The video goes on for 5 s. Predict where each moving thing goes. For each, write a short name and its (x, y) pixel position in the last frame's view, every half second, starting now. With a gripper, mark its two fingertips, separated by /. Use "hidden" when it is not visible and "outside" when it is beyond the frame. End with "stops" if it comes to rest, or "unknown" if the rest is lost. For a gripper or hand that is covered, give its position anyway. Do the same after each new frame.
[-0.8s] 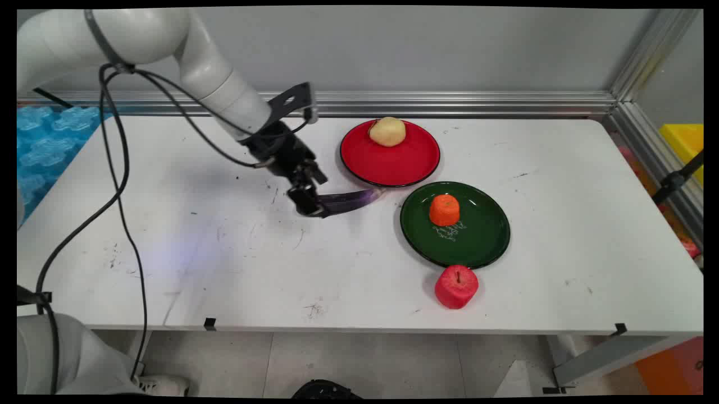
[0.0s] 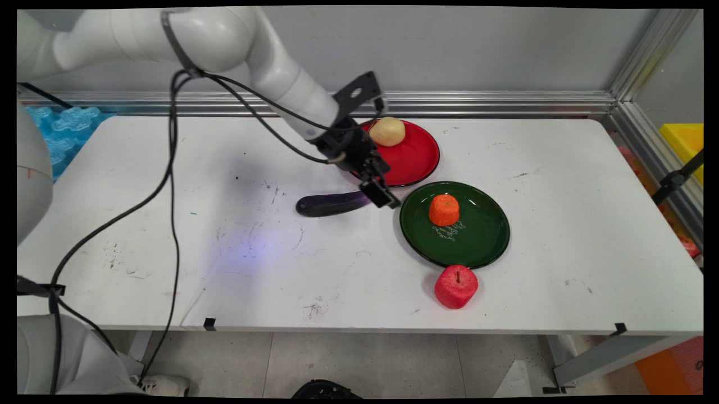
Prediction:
orange fruit: (445, 210) (445, 210) (445, 210) (445, 210) (445, 208) (447, 204) (433, 194) (416, 189) (387, 201) (357, 213) (335, 222)
black robot gripper: (395, 204)/(388, 169) (424, 213)/(416, 178) (445, 221)/(437, 186) (454, 227)/(445, 196) (456, 219)/(448, 200) (459, 214)/(451, 195) (445, 204)/(438, 184) (427, 199)/(421, 177) (396, 212)/(392, 188) (365, 224)/(363, 199) (343, 233)/(342, 208)

